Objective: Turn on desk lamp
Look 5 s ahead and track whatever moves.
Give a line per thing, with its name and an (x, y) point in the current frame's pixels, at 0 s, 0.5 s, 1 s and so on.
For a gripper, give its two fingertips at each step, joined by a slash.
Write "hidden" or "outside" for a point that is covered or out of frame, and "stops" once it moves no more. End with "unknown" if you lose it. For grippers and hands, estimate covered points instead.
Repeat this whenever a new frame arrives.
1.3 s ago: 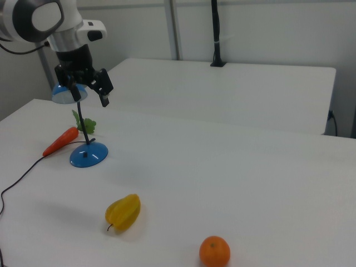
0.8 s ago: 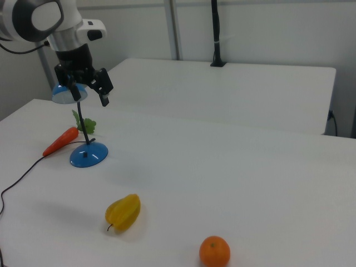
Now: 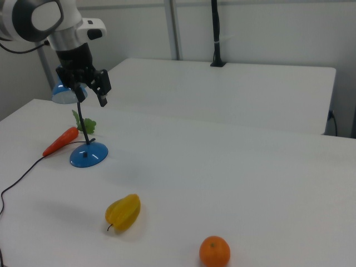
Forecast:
black two-finger gripper: (82, 101)/(103, 106) (83, 106)/(98, 109) (84, 111)/(92, 112) (85, 118)/(87, 118) (85, 134)/(87, 135) (85, 151)/(87, 151) (85, 152)/(87, 152) (85, 152)/(87, 152) (85, 152)/(87, 152) (84, 155)/(86, 154) (84, 155)/(86, 155)

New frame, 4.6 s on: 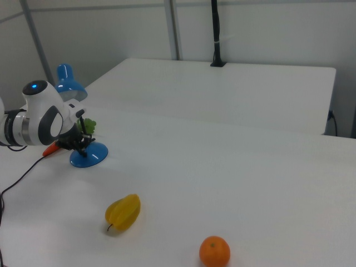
black two-finger gripper: (84, 155)/(86, 155) (84, 155)/(86, 155) (84, 155)/(87, 155) (85, 155)/(87, 155) (85, 156)/(87, 155) (84, 157)/(86, 157) (82, 161)/(85, 161) (81, 165)/(83, 165) (73, 164)/(77, 164) (68, 153)/(75, 154) (71, 128)/(86, 132)

